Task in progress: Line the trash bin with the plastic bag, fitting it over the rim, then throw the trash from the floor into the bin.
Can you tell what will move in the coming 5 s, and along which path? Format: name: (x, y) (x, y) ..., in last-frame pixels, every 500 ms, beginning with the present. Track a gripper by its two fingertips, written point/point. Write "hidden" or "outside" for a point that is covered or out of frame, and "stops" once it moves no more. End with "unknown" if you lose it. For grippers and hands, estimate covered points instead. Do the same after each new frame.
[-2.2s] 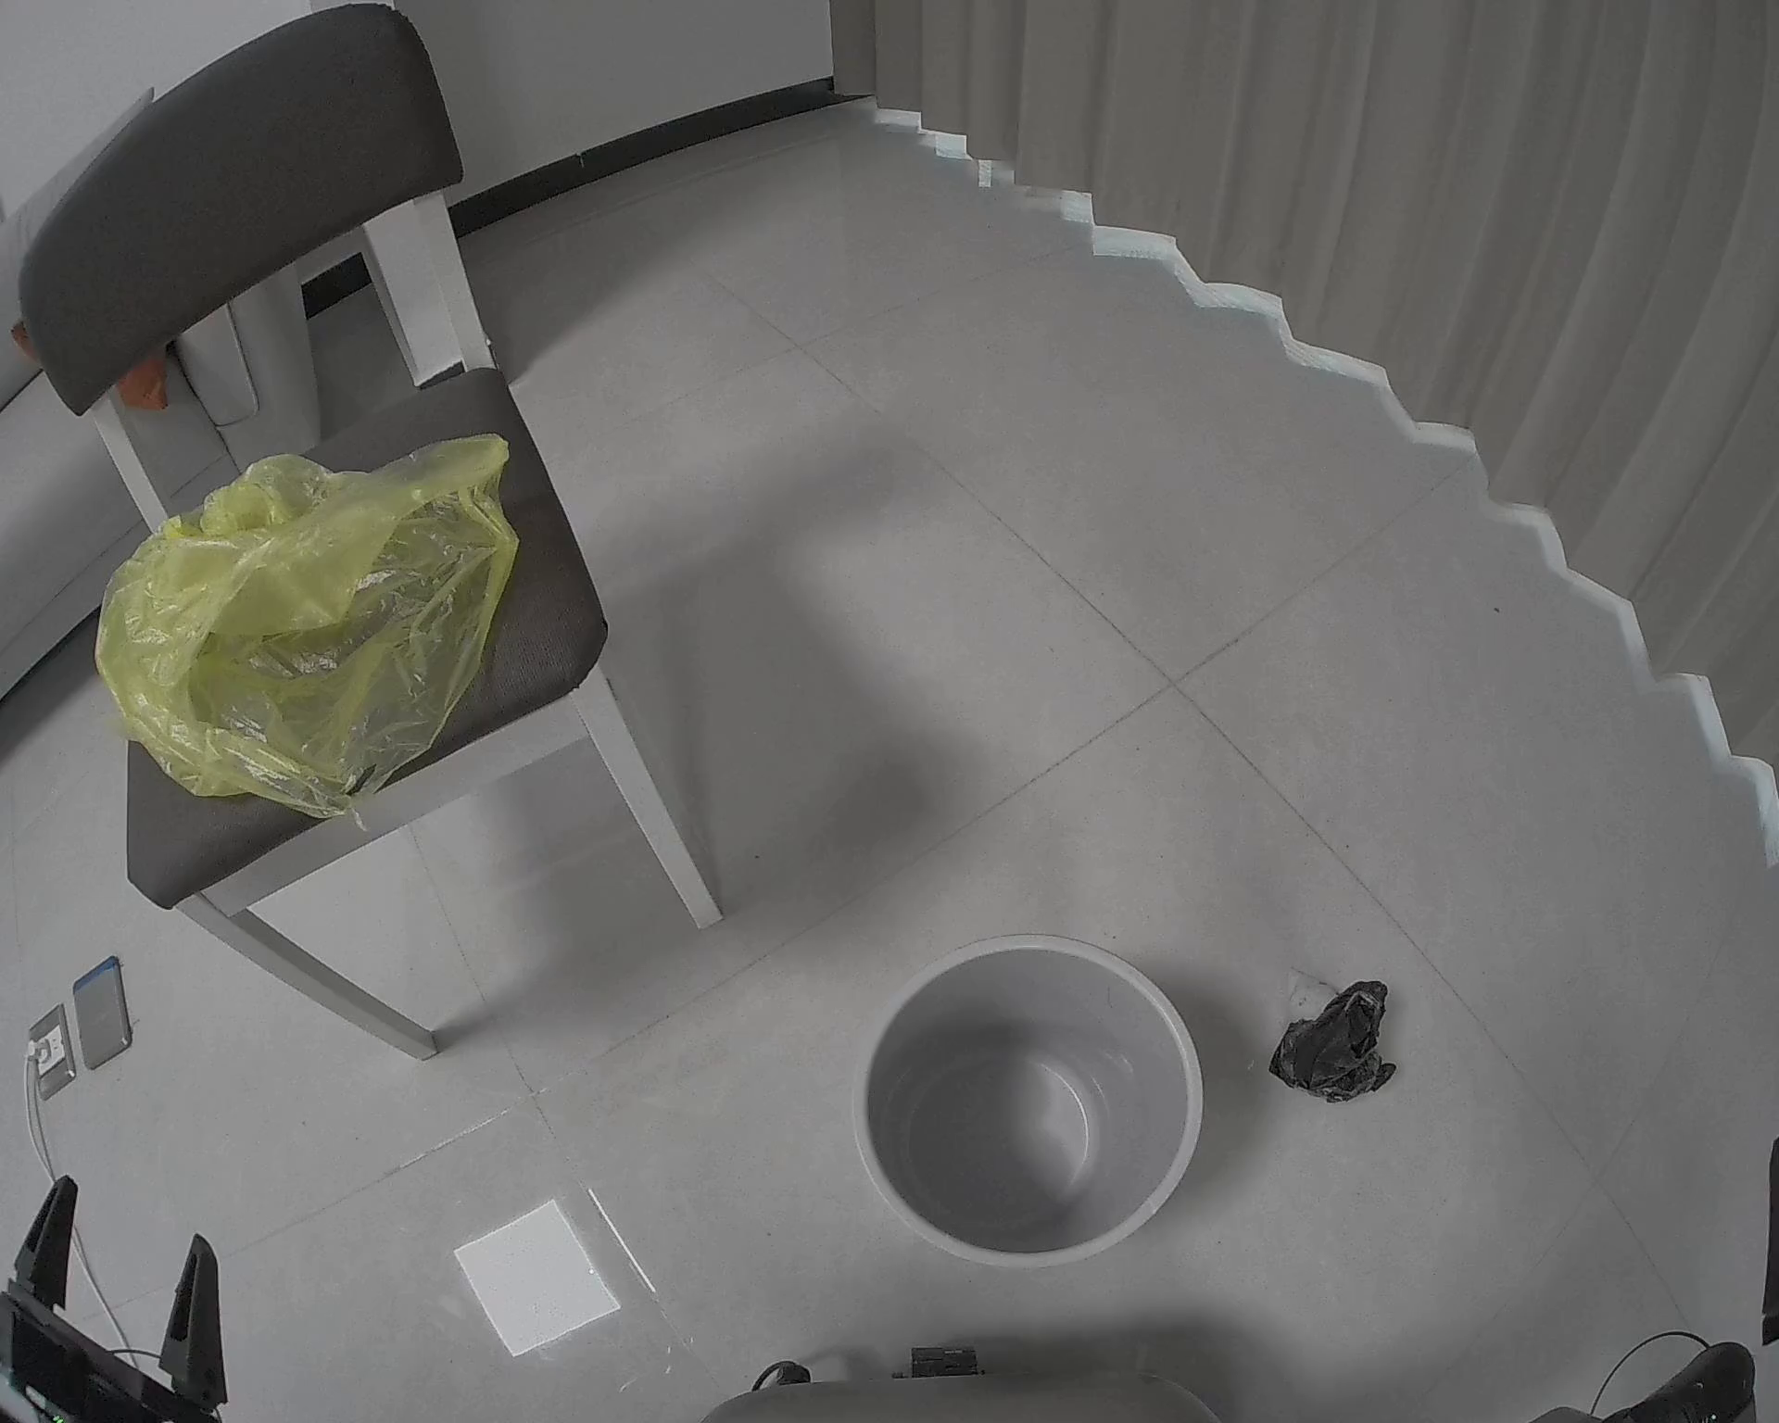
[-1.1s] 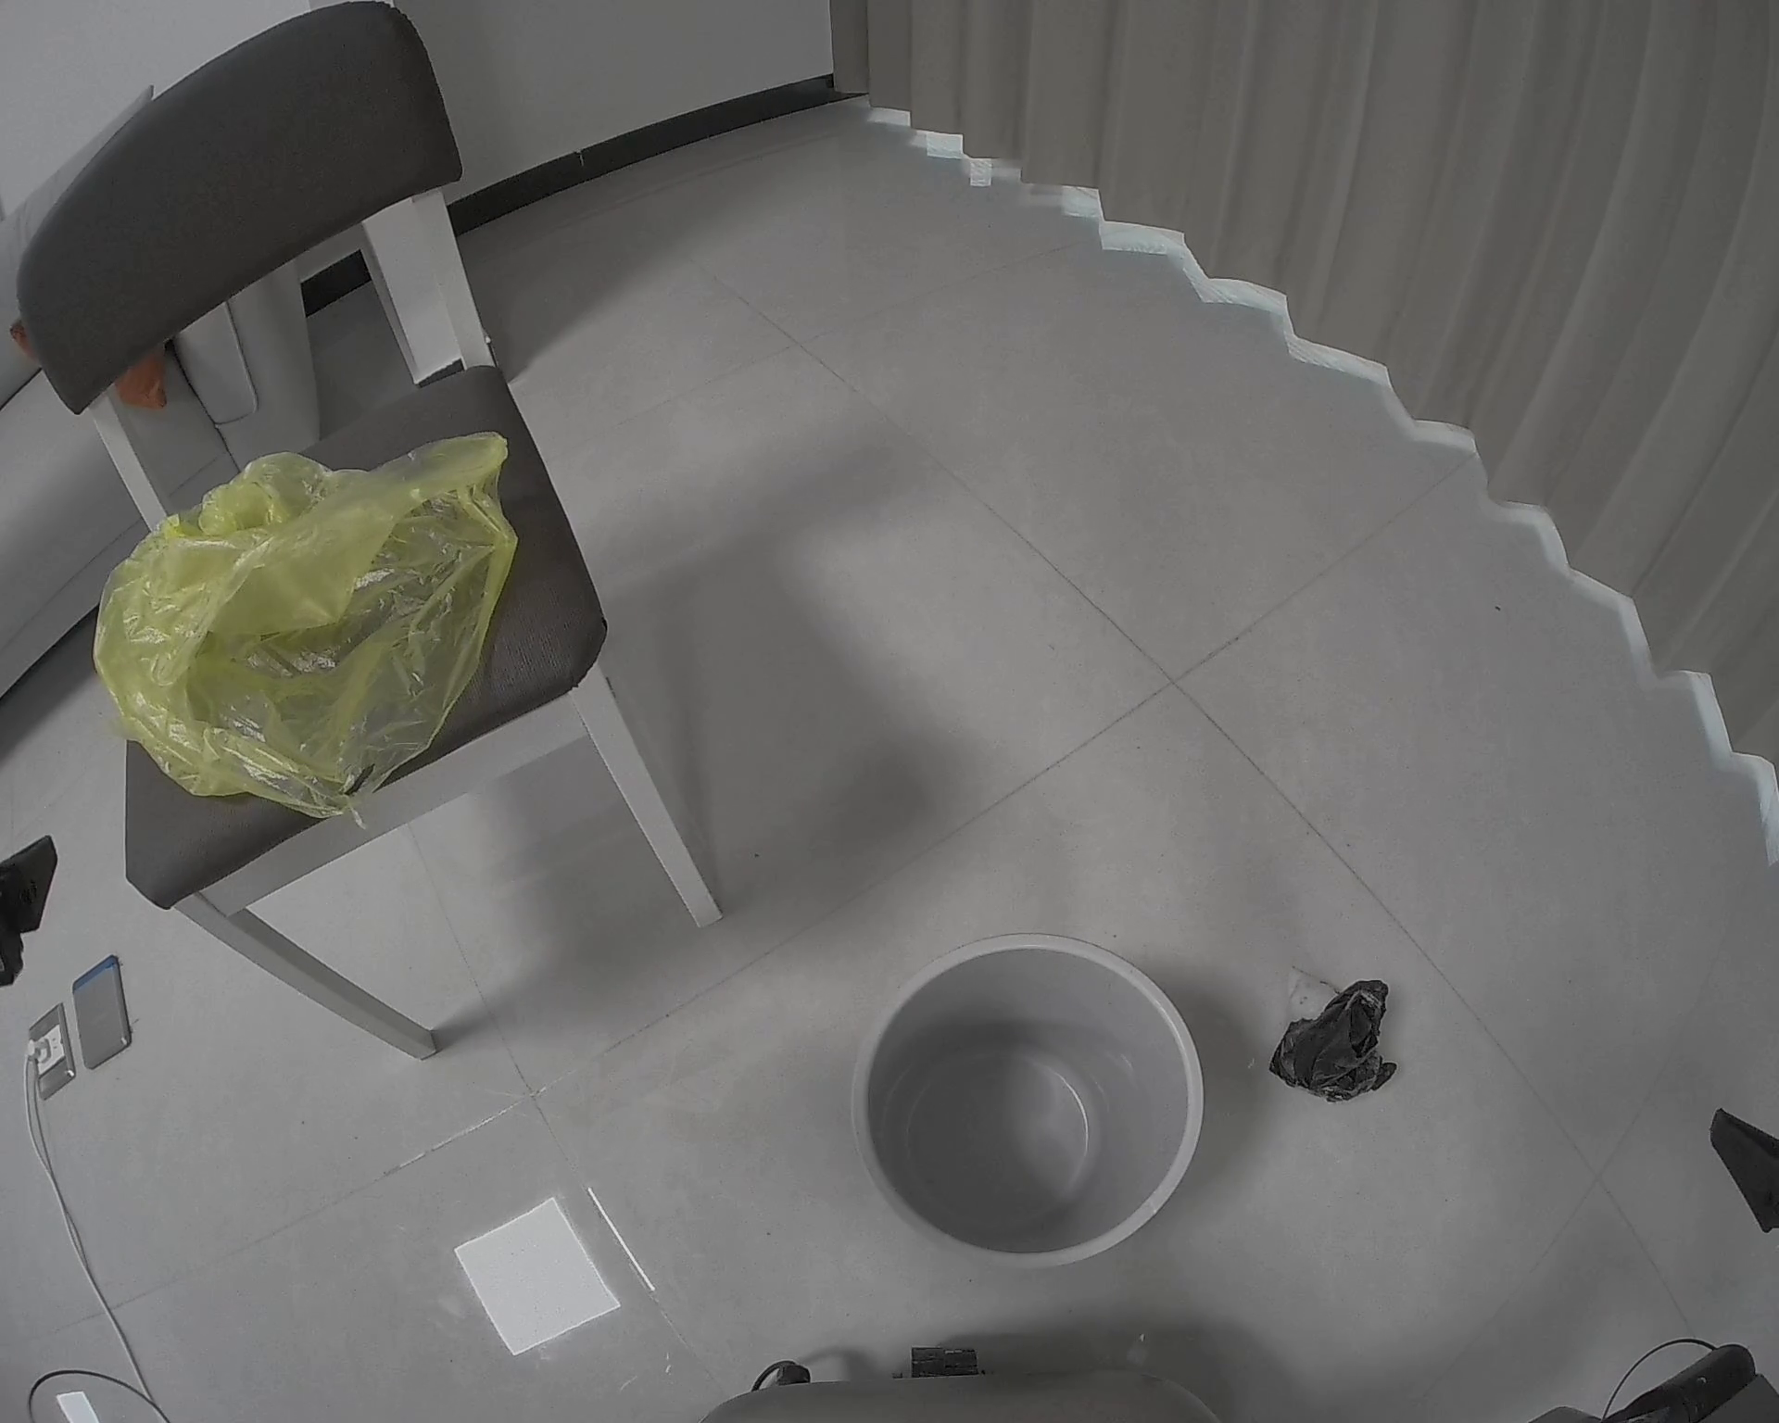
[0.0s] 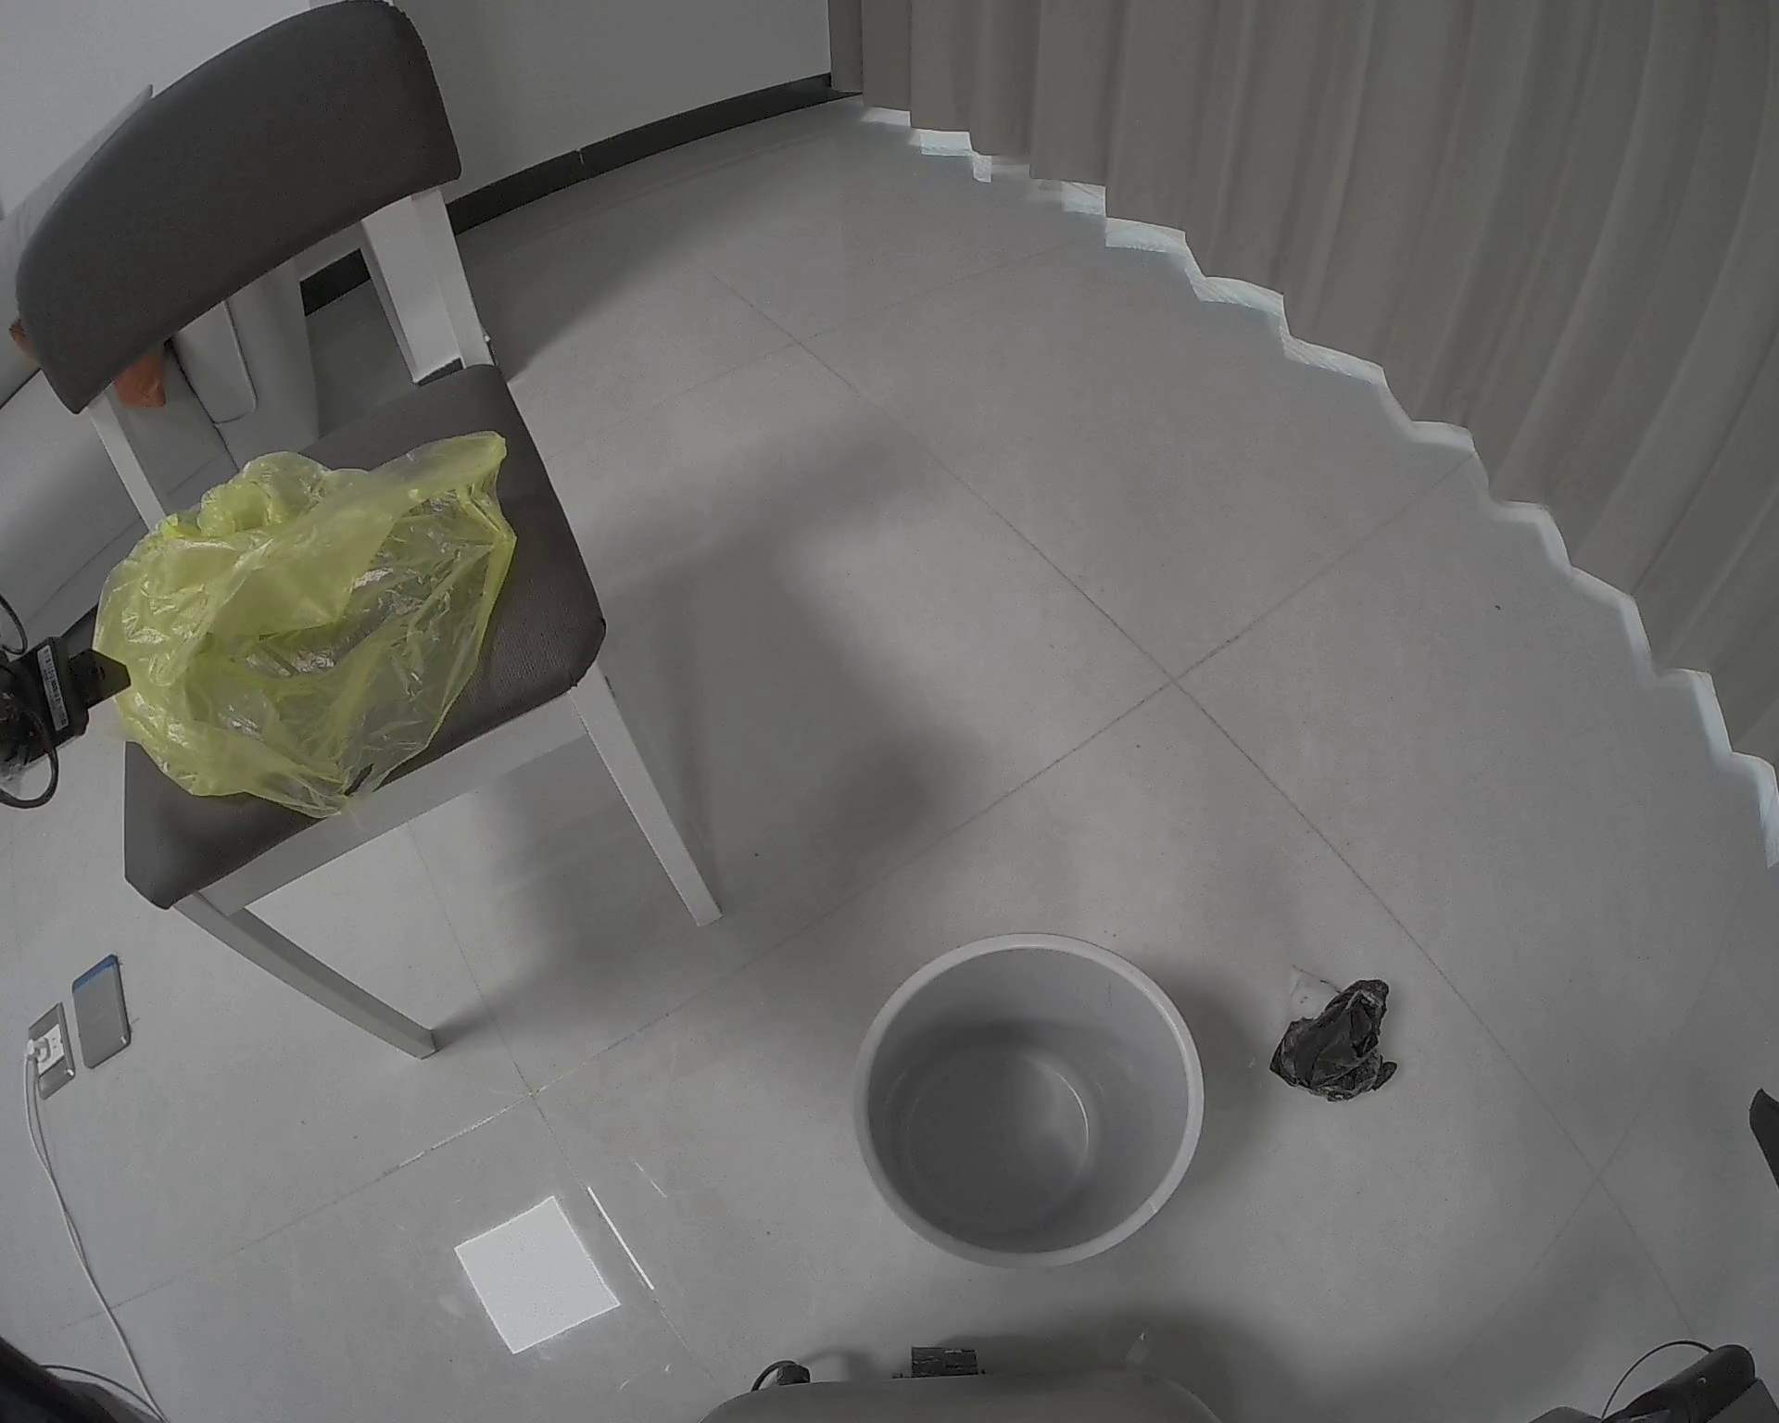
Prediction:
yellow plastic bag: (303, 623) (306, 623) (308, 620) (324, 587) (354, 534) (415, 488) (481, 530) (528, 620) (576, 709) (595, 730) (588, 710)
robot's left gripper: (24, 747)/(119, 689) (59, 725)/(149, 656) (125, 705)/(158, 682) (144, 660)/(148, 656) (194, 571)/(199, 567) (248, 531)/(254, 528) (285, 622)/(290, 621) (236, 751)/(239, 754) (219, 734)/(221, 737) (210, 704)/(212, 706) (191, 679)/(193, 680)
robot's right gripper: (1763, 1079)/outside outside outside outside (1585, 673)/(1673, 608) (1380, 626)/(1491, 592) (1276, 457)/(1401, 473) (1168, 500)/(1306, 513) (1069, 622)/(1219, 633) (1140, 665)/(1276, 671) (1123, 703)/(1255, 690)

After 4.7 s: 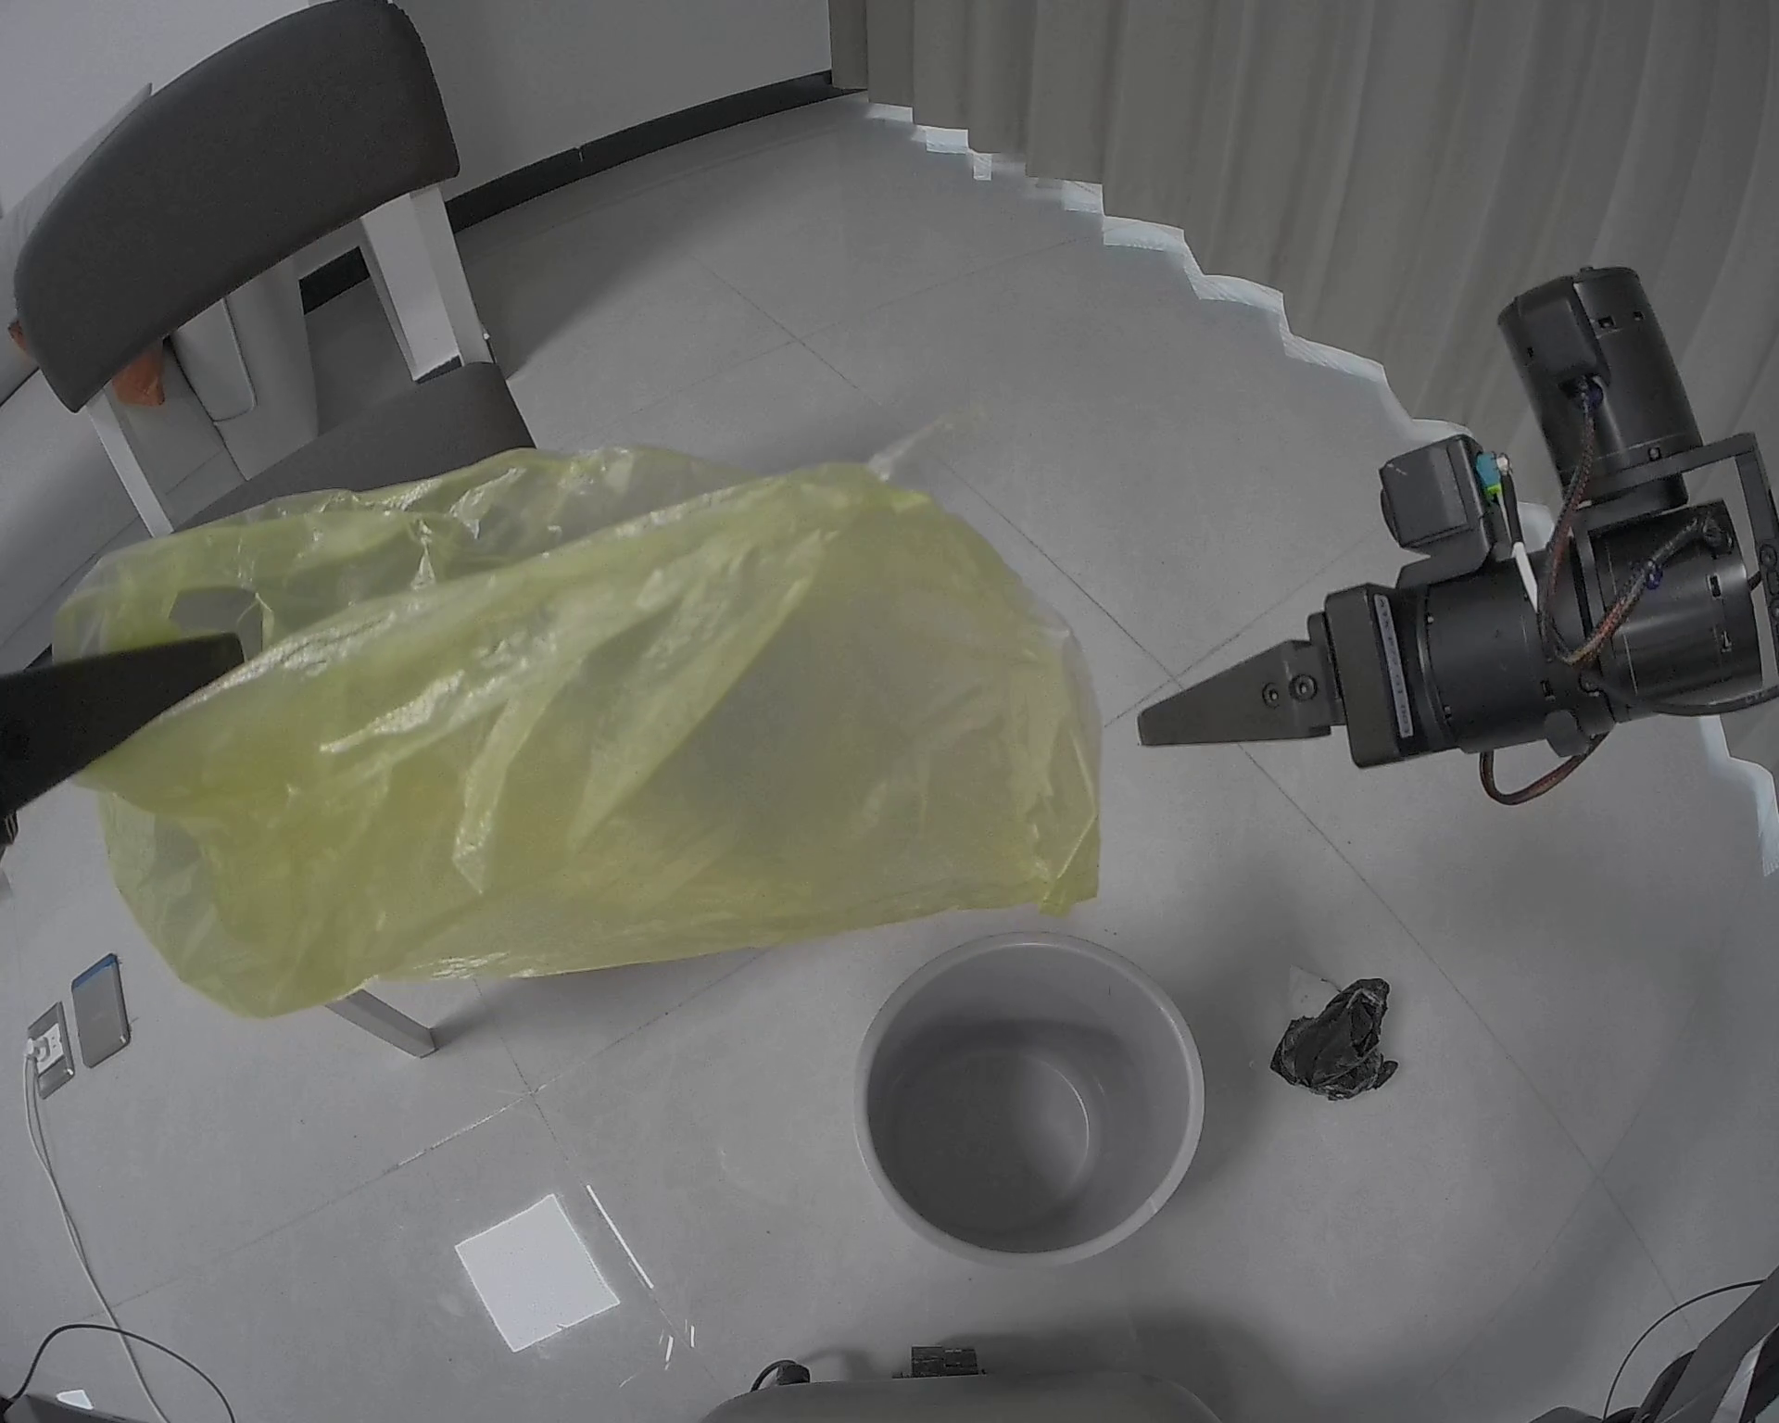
yellow plastic bag: (595, 720) (584, 703) (528, 706) (501, 714) (558, 768) (827, 915) (1063, 994) (1135, 1031) (1120, 1067) (1136, 1033) (1153, 1034)
robot's left gripper: (203, 688)/(205, 689) (179, 676)/(181, 677) (155, 651)/(156, 652) (129, 605)/(129, 603) (163, 669)/(165, 668) (444, 837)/(451, 839) (739, 919)/(749, 920) (862, 939)/(871, 938) (870, 957)/(878, 956) (925, 892)/(933, 889) (976, 876)/(983, 872)
robot's right gripper: (1159, 699)/(1291, 697) (1066, 693)/(1203, 679) (903, 778)/(1050, 747) (844, 825)/(944, 803) (950, 889)/(957, 886) (1163, 1048)/(1168, 1045) (1328, 1157)/(1332, 1153) (1343, 1176)/(1347, 1171) (1314, 1196)/(1319, 1192) (1325, 1170)/(1330, 1166) (1338, 1152)/(1343, 1149)

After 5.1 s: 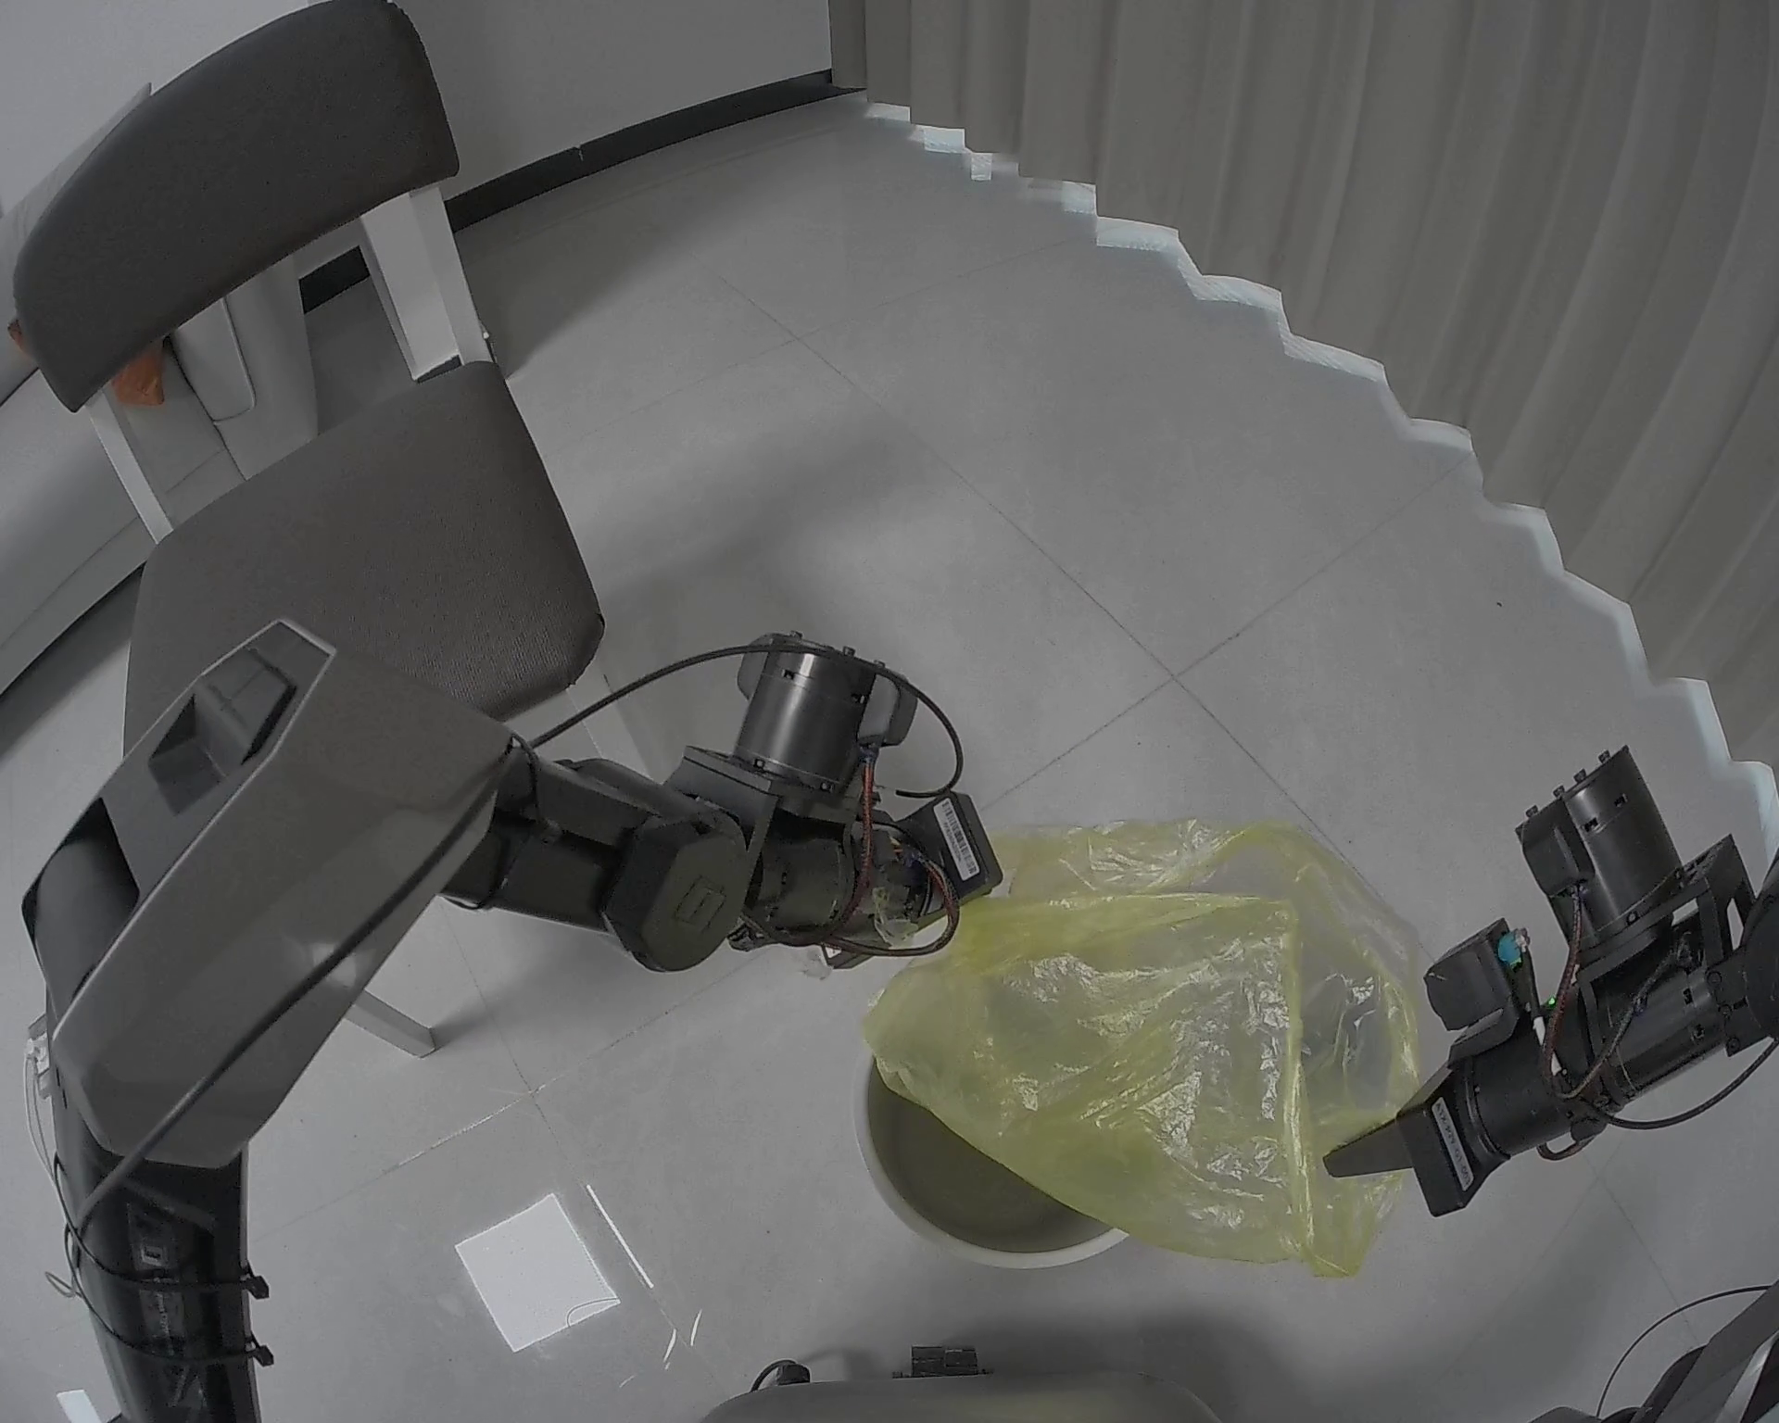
yellow plastic bag: (1156, 1037) (1137, 1053) (1135, 1047) (1089, 1027) (1064, 1001) (1063, 1005) (1062, 1009) (1055, 1018) (1038, 1035) (1026, 1051) (1020, 1037)
robot's left gripper: (982, 894)/(988, 891) (1004, 953)/(1011, 949) (1014, 975)/(1020, 971) (931, 977)/(938, 974) (886, 991)/(893, 988) (874, 993)/(881, 990) (818, 1079)/(826, 1078) (823, 1087)/(830, 1086) (798, 1088)/(805, 1088) (771, 1080)/(777, 1079) (770, 1049)/(777, 1048)
robot's right gripper: (1335, 1146)/(1339, 1142) (1286, 1105)/(1291, 1100) (1283, 1103)/(1288, 1099) (1238, 1006)/(1243, 1003) (1159, 994)/(1164, 991) (1168, 998)/(1173, 995) (1253, 999)/(1258, 996) (1251, 1019)/(1255, 1016) (1231, 1019)/(1236, 1016) (1212, 1029)/(1216, 1027) (1212, 1019)/(1216, 1017)

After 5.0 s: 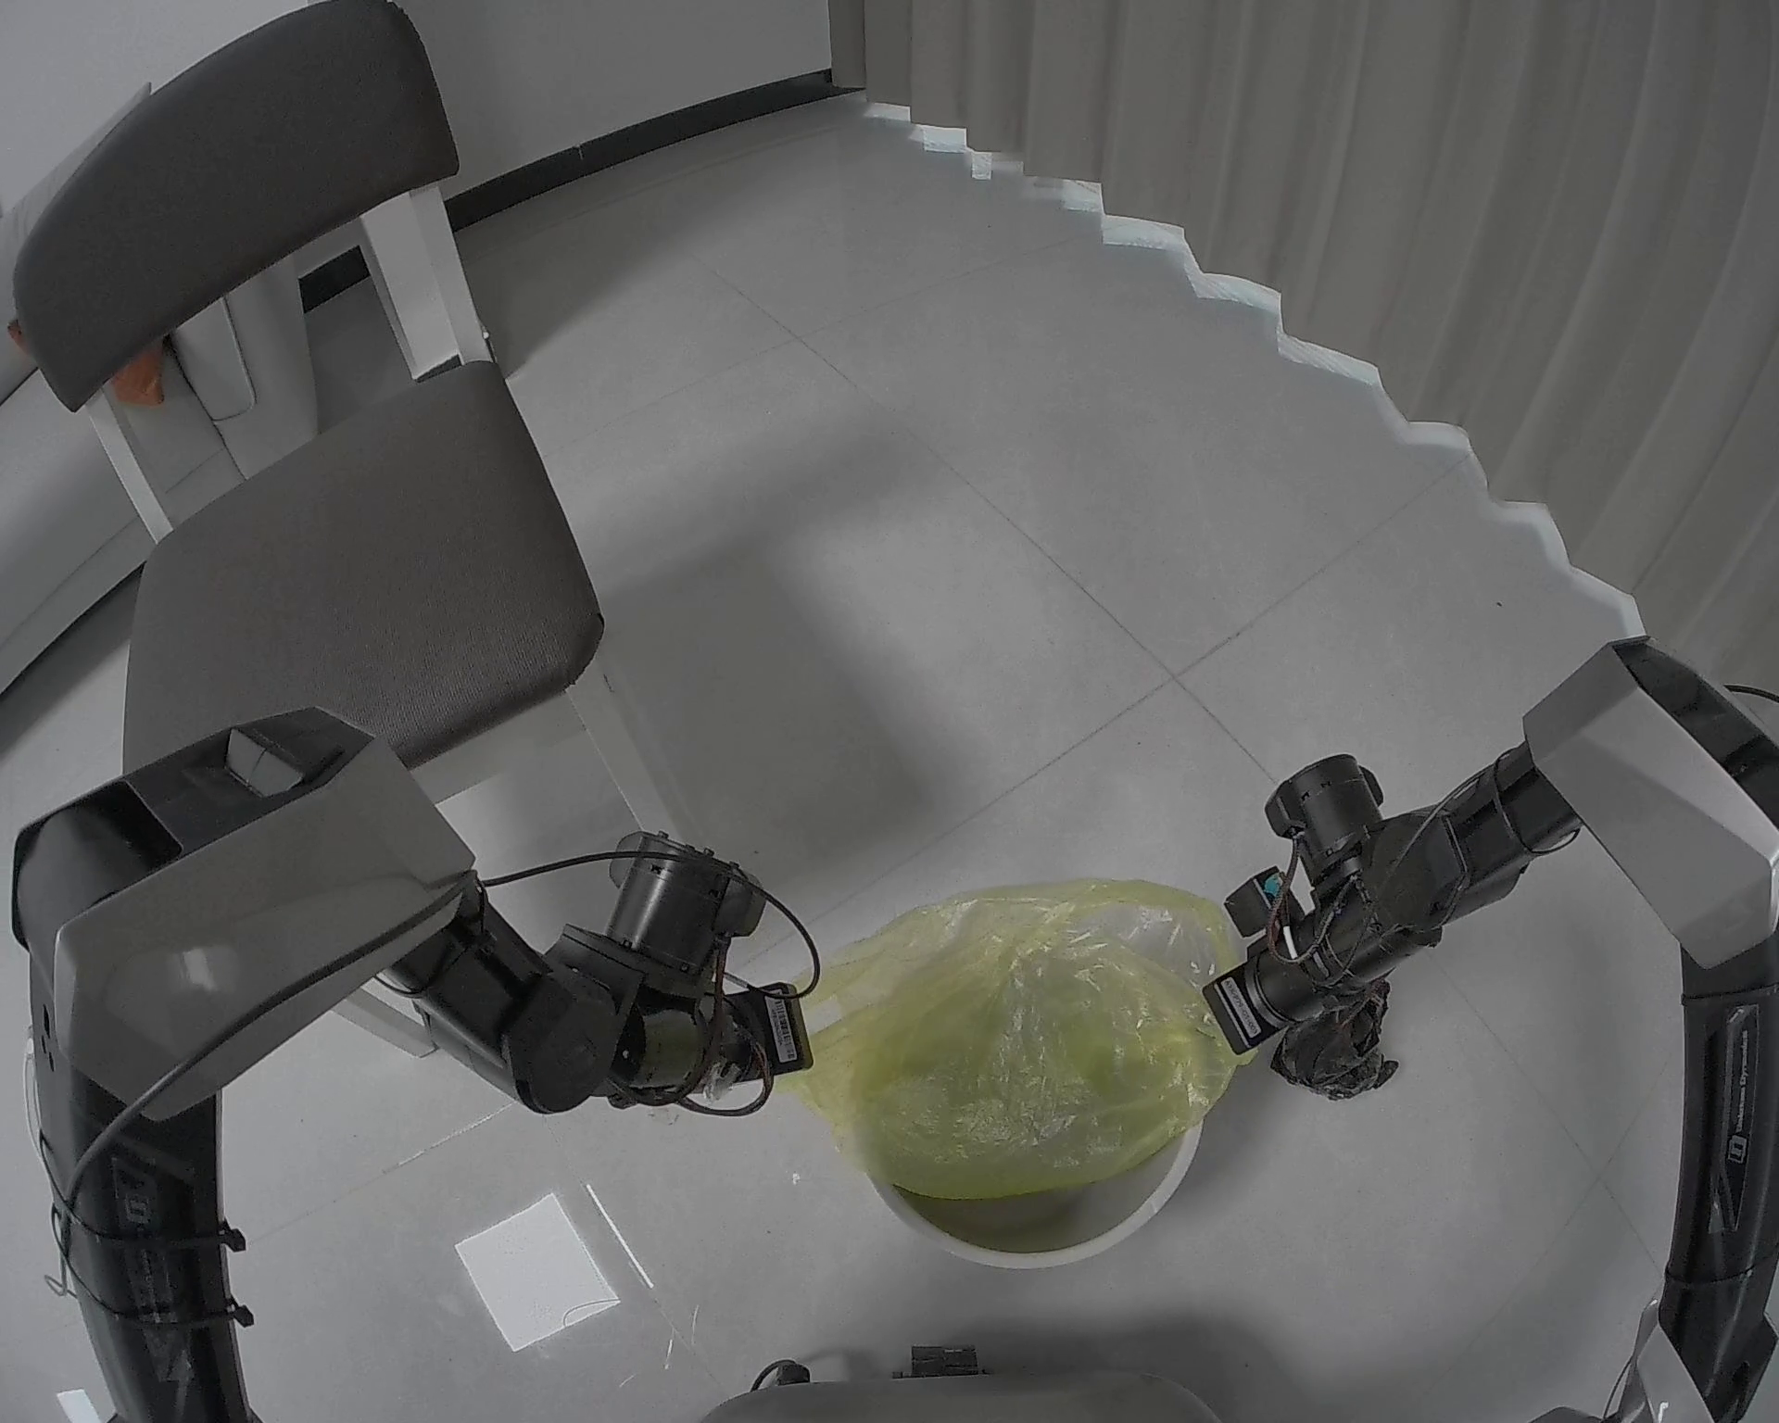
robot's left gripper: (770, 1049)/(777, 1048) (745, 1030)/(788, 1019) (700, 1042)/(832, 1010) (685, 1039)/(817, 1005) (684, 1039)/(816, 1006) (687, 1032)/(820, 999) (683, 1025)/(818, 991) (684, 1041)/(817, 1008) (647, 1019)/(768, 952) (687, 1049)/(819, 1001) (685, 1079)/(822, 1045)
robot's right gripper: (1212, 1019)/(1216, 1017) (1217, 1010)/(1262, 983) (1228, 992)/(1316, 936) (1247, 962)/(1336, 893) (1221, 1100)/(1302, 998) (1170, 1079)/(1252, 987) (1152, 1064)/(1229, 988) (1202, 1054)/(1206, 1050) (1229, 1120)/(1232, 1115) (1214, 1133)/(1217, 1128) (1220, 1160)/(1224, 1154)

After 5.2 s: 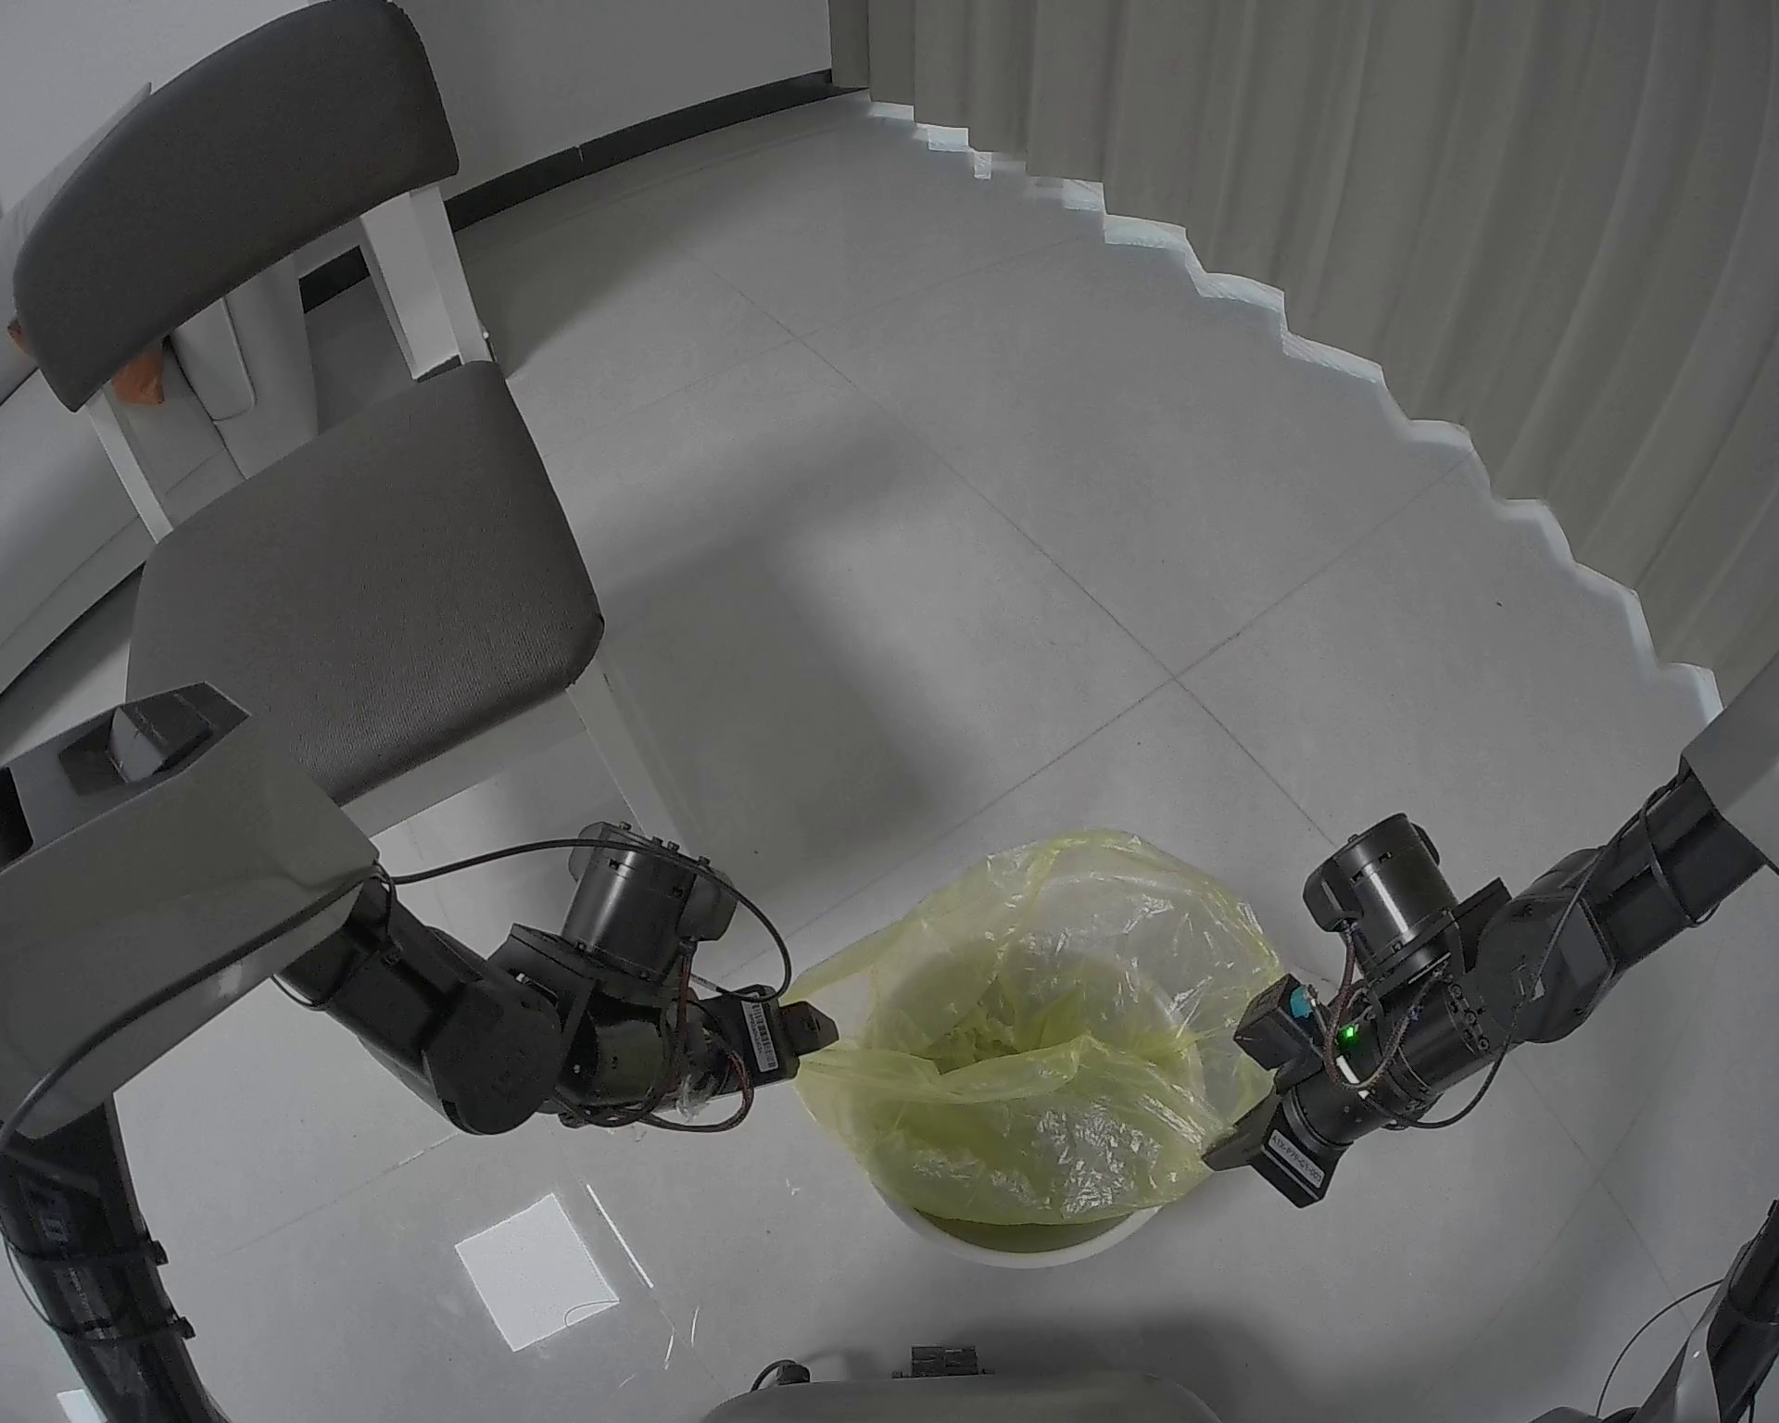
yellow plastic bag: (1051, 1031) (1051, 1031) (1048, 1014) (1049, 993) (1060, 970) (1060, 975) (1055, 994) (1050, 984) (1041, 957) (1031, 940) (1023, 924)
robot's left gripper: (693, 1075)/(830, 1042) (701, 1080)/(831, 1049) (771, 1080)/(778, 1079) (759, 1057)/(767, 1055) (781, 1027)/(788, 1026) (787, 1055)/(795, 1055) (781, 1088)/(788, 1088) (799, 1059)/(806, 1059) (790, 1047)/(797, 1046) (770, 1025)/(777, 1025) (765, 985)/(772, 985)
robot's right gripper: (1215, 1145)/(1218, 1140) (1211, 1149)/(1214, 1144) (1216, 1152)/(1219, 1147) (1215, 1144)/(1219, 1139) (1247, 1109)/(1250, 1104) (1251, 1145)/(1254, 1140) (1260, 1162)/(1263, 1157) (1261, 1158)/(1264, 1153) (1259, 1141)/(1262, 1136) (1238, 1101)/(1241, 1096) (1254, 1074)/(1258, 1070)

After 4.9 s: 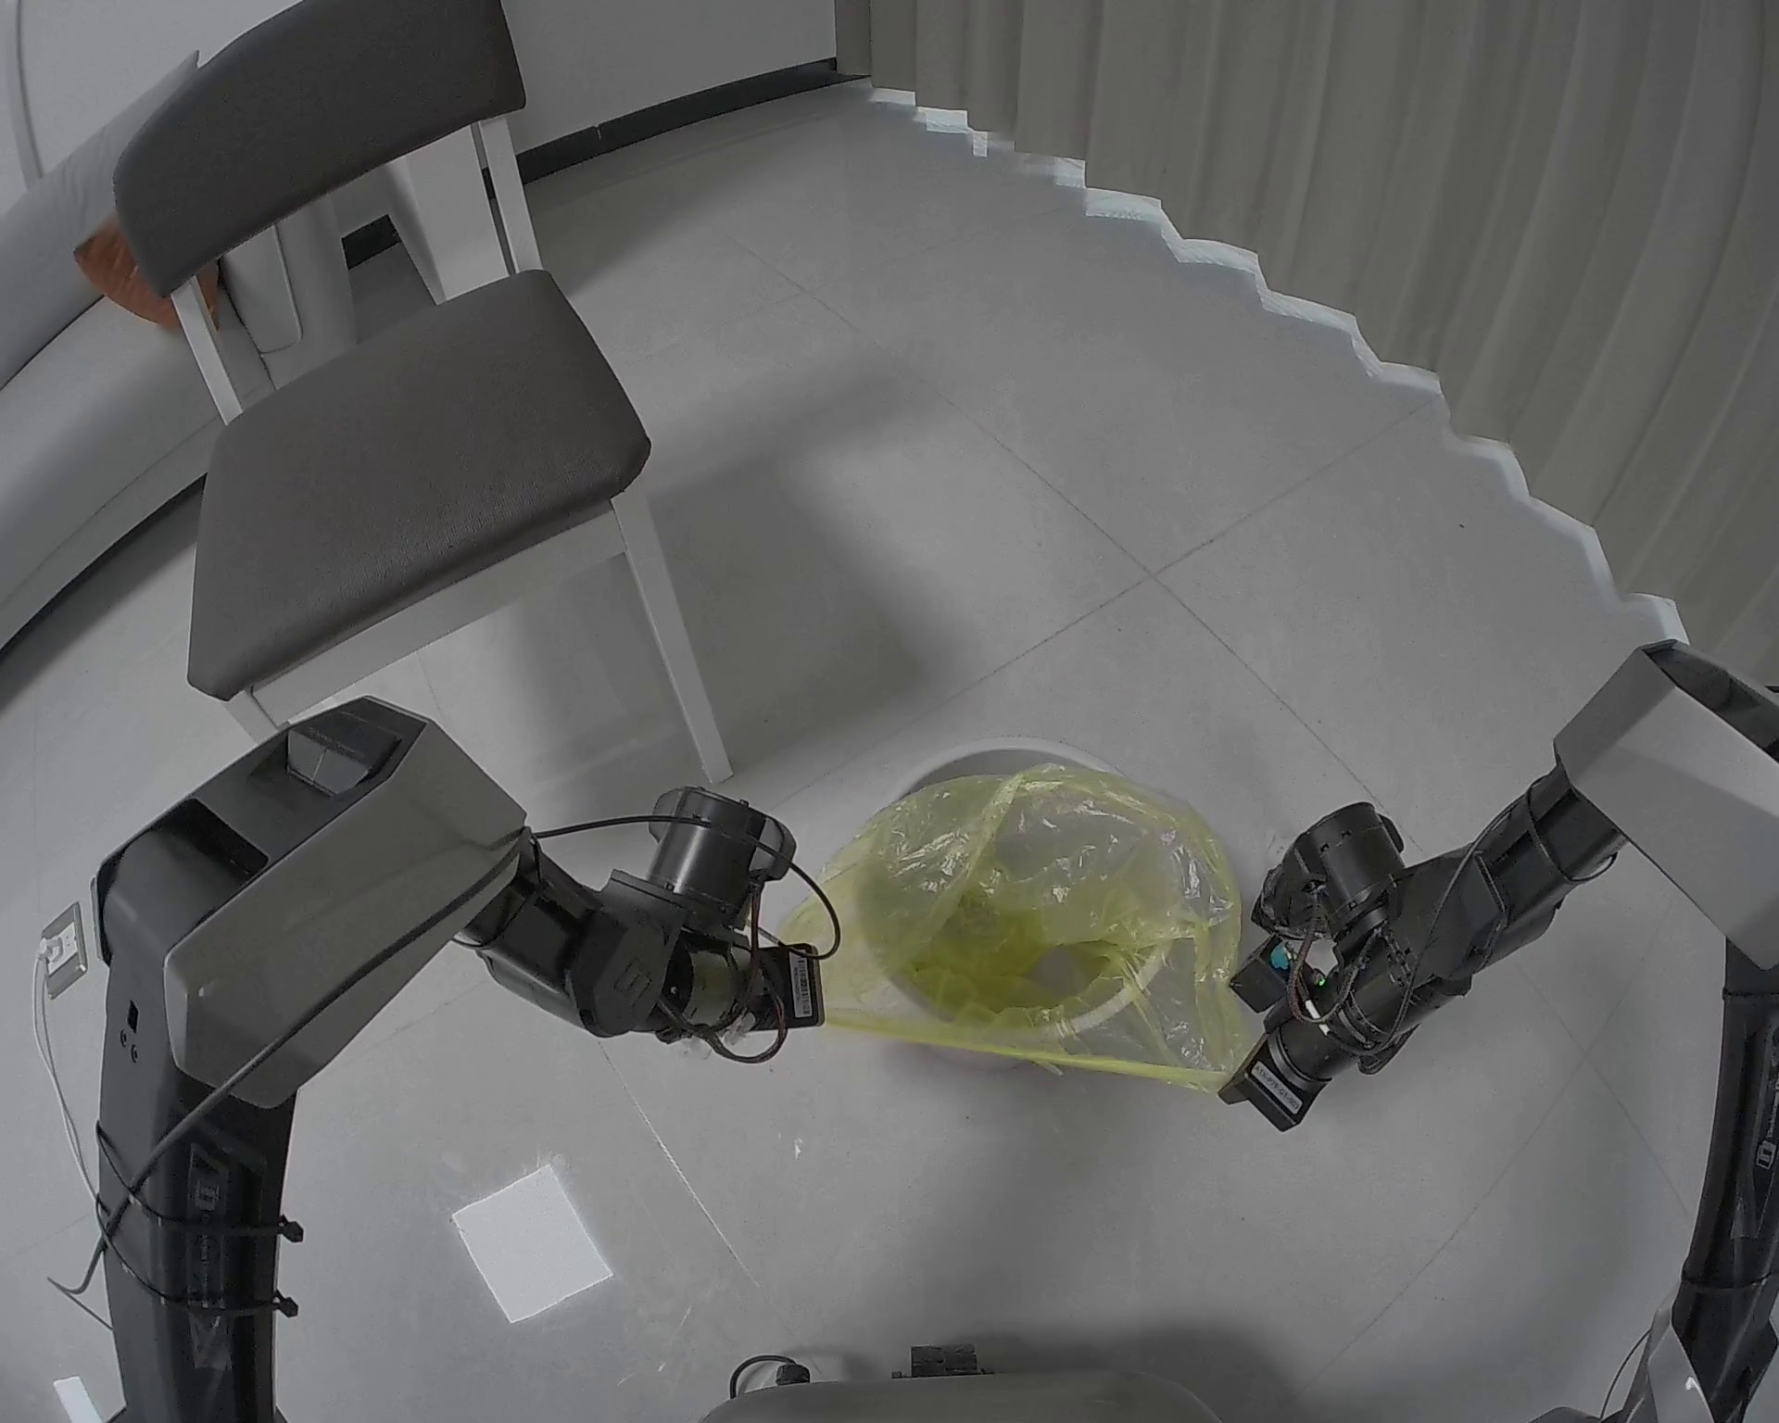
yellow plastic bag: (1023, 926) (1023, 919) (1023, 912) (1027, 899) (1030, 880) (1023, 875) (1021, 884) (1023, 918) (1025, 968) (1026, 1001) (1026, 1006)
robot's left gripper: (764, 996)/(770, 996) (771, 965)/(778, 964) (746, 929)/(753, 928) (724, 936)/(813, 916) (687, 962)/(814, 935) (660, 933)/(791, 898) (651, 915)/(778, 859) (675, 890)/(813, 847) (718, 872)/(875, 883) (808, 854)/(960, 874) (836, 850)/(992, 826)
robot's right gripper: (1248, 1083)/(1251, 1079) (1259, 1056)/(1263, 1052) (1271, 1028)/(1274, 1025) (1236, 1057)/(1306, 984) (1252, 1039)/(1323, 964) (1275, 1024)/(1347, 949) (1286, 1010)/(1359, 934) (1286, 982)/(1363, 907) (1236, 940)/(1316, 861) (1202, 965)/(1280, 882) (1210, 971)/(1289, 892)

